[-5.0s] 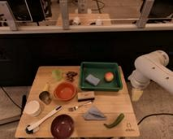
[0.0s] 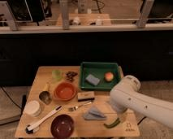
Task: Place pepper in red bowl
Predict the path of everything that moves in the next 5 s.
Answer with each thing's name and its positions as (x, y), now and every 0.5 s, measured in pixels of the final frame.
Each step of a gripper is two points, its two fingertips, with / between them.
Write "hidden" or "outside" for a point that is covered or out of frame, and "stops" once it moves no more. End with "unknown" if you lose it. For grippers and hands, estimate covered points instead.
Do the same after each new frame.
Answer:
robot's right gripper: (121, 120)/(106, 102) (120, 123)/(105, 105) (118, 127)/(104, 109) (118, 128)/(104, 110) (117, 128)/(106, 112) (115, 124)/(109, 116) (114, 121)/(111, 116) (113, 115)/(111, 114) (117, 122)/(108, 110) (120, 125)/(106, 107) (120, 126)/(107, 108)

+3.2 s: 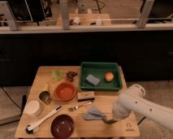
green pepper: (115, 119) (115, 119) (115, 119) (115, 119) (115, 119) (115, 119) (115, 119) (115, 119) (115, 117) (114, 113) (112, 109)
robot's right gripper: (114, 118)/(113, 116) (114, 118)/(110, 113) (119, 124)/(107, 108) (120, 125)/(106, 108) (120, 126)/(107, 108) (121, 127)/(109, 110) (117, 122)/(112, 116) (116, 119)/(115, 118) (116, 117)/(115, 116) (116, 113)/(115, 112) (112, 109)/(111, 108)

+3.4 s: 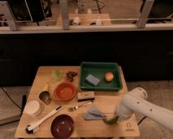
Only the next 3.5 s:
green pepper: (115, 119) (115, 117) (115, 114) (113, 110) (108, 106) (102, 103) (97, 99) (92, 96)
robot's right gripper: (116, 119)/(115, 118) (116, 117)/(115, 116) (117, 115)/(116, 113) (113, 110)/(112, 109) (108, 106)/(108, 105) (104, 102)/(103, 100) (99, 98)/(98, 97) (94, 95)/(93, 94)

